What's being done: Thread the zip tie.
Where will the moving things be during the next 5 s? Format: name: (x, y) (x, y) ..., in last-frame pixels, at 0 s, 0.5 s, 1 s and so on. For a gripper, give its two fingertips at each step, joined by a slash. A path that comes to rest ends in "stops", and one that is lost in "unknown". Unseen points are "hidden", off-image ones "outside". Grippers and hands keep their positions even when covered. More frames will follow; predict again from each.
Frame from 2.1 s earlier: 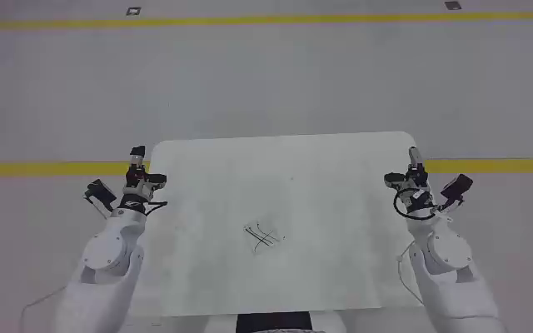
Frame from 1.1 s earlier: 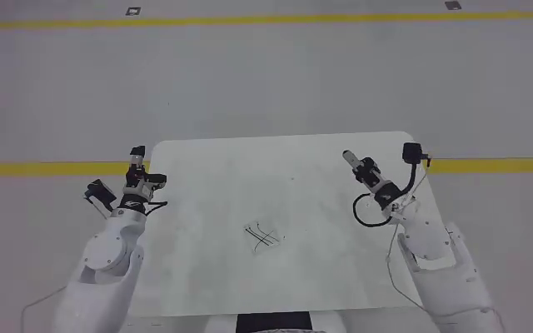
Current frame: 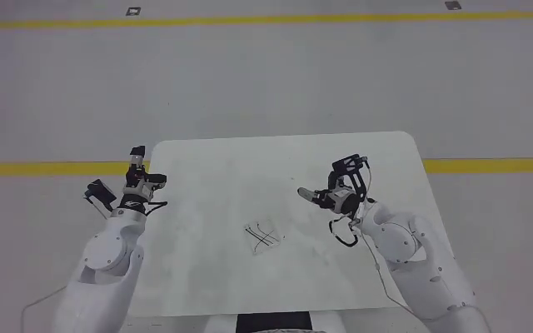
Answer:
robot's right gripper: (297, 192)/(331, 177) (281, 223)/(313, 191) (270, 233)/(297, 194) (261, 244)/(282, 201) (256, 251)/(262, 201) (263, 252)/(264, 202) (261, 258)/(259, 207) (263, 257)/(260, 207) (263, 252)/(261, 218) (263, 240)/(262, 230) (263, 242)/(263, 233)

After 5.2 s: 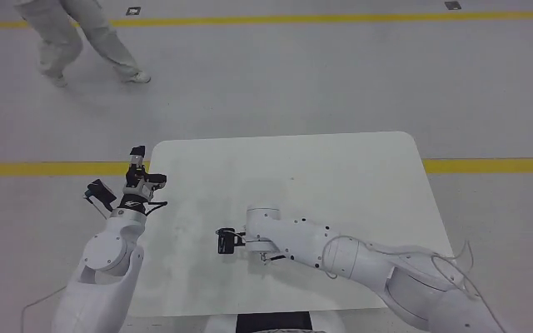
black zip tie: hidden hidden hidden hidden (254, 232) (247, 227) (237, 214) (233, 189) (229, 165) (228, 140) (230, 125)
robot's right gripper: (264, 244)/(264, 233) (264, 245)/(264, 233) (264, 239)/(264, 238) (263, 239)/(263, 238) (259, 236)/(259, 236) (251, 226)/(251, 225) (240, 220)/(240, 220) (235, 195)/(236, 195) (227, 156)/(227, 156) (227, 142)/(227, 141) (228, 128)/(228, 128)

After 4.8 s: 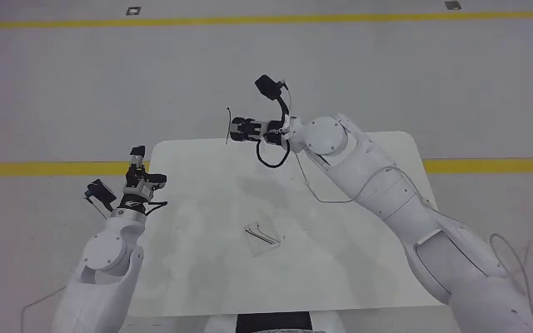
black zip tie: (229, 126) (232, 124) (235, 127) (229, 129) (223, 133) (222, 134) (222, 134) (220, 136) (218, 139) stops
robot's left gripper: (159, 176)/(139, 147) (156, 171)/(148, 147) (147, 154)/(191, 167) (160, 145)/(209, 177) (173, 145)/(217, 179) (170, 135)/(212, 168) (173, 136)/(214, 170) (173, 136)/(214, 170) (180, 135)/(215, 170) (185, 135)/(218, 171) (194, 140)/(214, 164)
robot's right gripper: (228, 128)/(228, 128) (231, 127)/(231, 127) (235, 128)/(235, 128) (229, 129)/(229, 129) (221, 134)/(222, 134) (220, 136)/(221, 137) (220, 136)/(221, 136) (220, 136)/(221, 136) (219, 139)/(220, 140) stops

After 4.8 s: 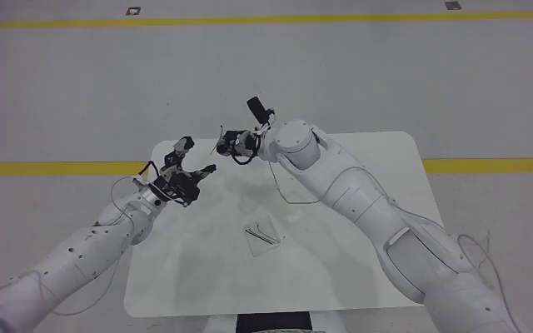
black zip tie: (218, 140) (216, 142) (215, 143) (214, 145) (214, 146) (210, 139) (200, 138) (200, 143) (198, 146) (193, 143) (192, 148)
robot's left gripper: (186, 136)/(215, 169) (199, 141)/(215, 162) (205, 146)/(213, 156) (208, 150)/(209, 150) (208, 150)/(209, 150) (201, 144)/(201, 144) (193, 144)/(194, 145) (196, 147)/(196, 147) (198, 149)/(198, 149) (189, 146)/(189, 146) (181, 146)/(181, 146)
robot's right gripper: (217, 142)/(217, 142) (214, 143)/(215, 144) (213, 145)/(214, 145) (213, 145)/(213, 146) (210, 141)/(217, 148) (218, 124)/(242, 151) (227, 125)/(249, 152) (240, 132)/(251, 158) (242, 133)/(251, 159) (245, 135)/(246, 164) (241, 135)/(241, 163)

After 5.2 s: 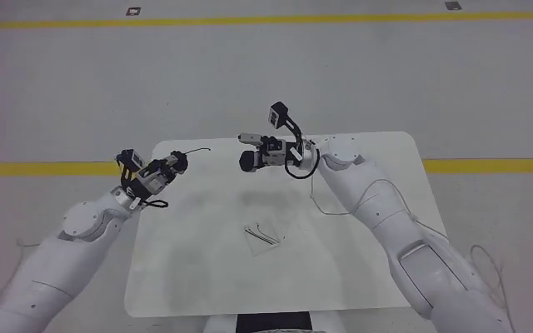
black zip tie: (192, 152) (184, 157) (183, 156) (182, 155) (182, 154) (182, 154) (182, 154) (186, 155) (192, 157) (190, 160) (185, 167)
robot's left gripper: (184, 154)/(184, 154) (173, 162)/(172, 162) (170, 160)/(170, 160) (170, 160)/(170, 160) (170, 160)/(170, 160) (170, 160)/(170, 160) (170, 160)/(170, 160) (170, 160)/(170, 160) (181, 175)/(146, 144) (187, 188)/(149, 151) (195, 192)/(159, 160)
robot's right gripper: (240, 135)/(240, 163) (238, 144)/(229, 173) (229, 145)/(225, 174) (219, 139)/(218, 170) (205, 137)/(207, 172) (197, 148)/(197, 159) (195, 149)/(195, 155) (197, 152)/(197, 153) (202, 152)/(202, 152) (201, 152)/(201, 152) (195, 162)/(195, 163)

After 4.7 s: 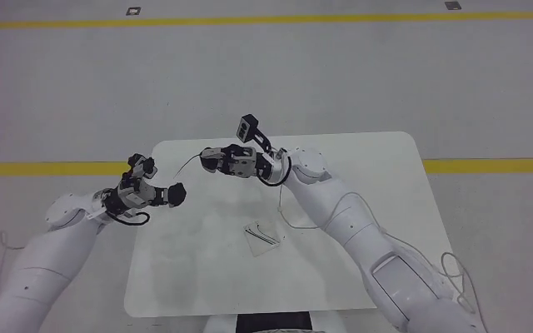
black zip tie: (187, 162) (184, 170) (183, 173) (182, 171) (184, 172) (186, 174) (186, 175) (185, 176) (183, 176) stops
robot's left gripper: (187, 194)/(150, 160) (197, 191)/(162, 159) (199, 191)/(167, 160) (197, 184)/(175, 161) (198, 180)/(176, 159) (197, 177)/(178, 159) (196, 175)/(183, 161) (196, 175)/(188, 167) (191, 173)/(191, 173) (187, 175)/(187, 175) (183, 173)/(183, 173)
robot's right gripper: (199, 154)/(199, 155) (194, 164)/(194, 164) (192, 171)/(192, 172) (192, 165)/(192, 166) (188, 163)/(188, 164) (194, 167)/(194, 168) (197, 172)/(197, 172) (195, 174)/(195, 175) (194, 174)/(194, 174) (199, 160)/(202, 176) (219, 146)/(223, 180)

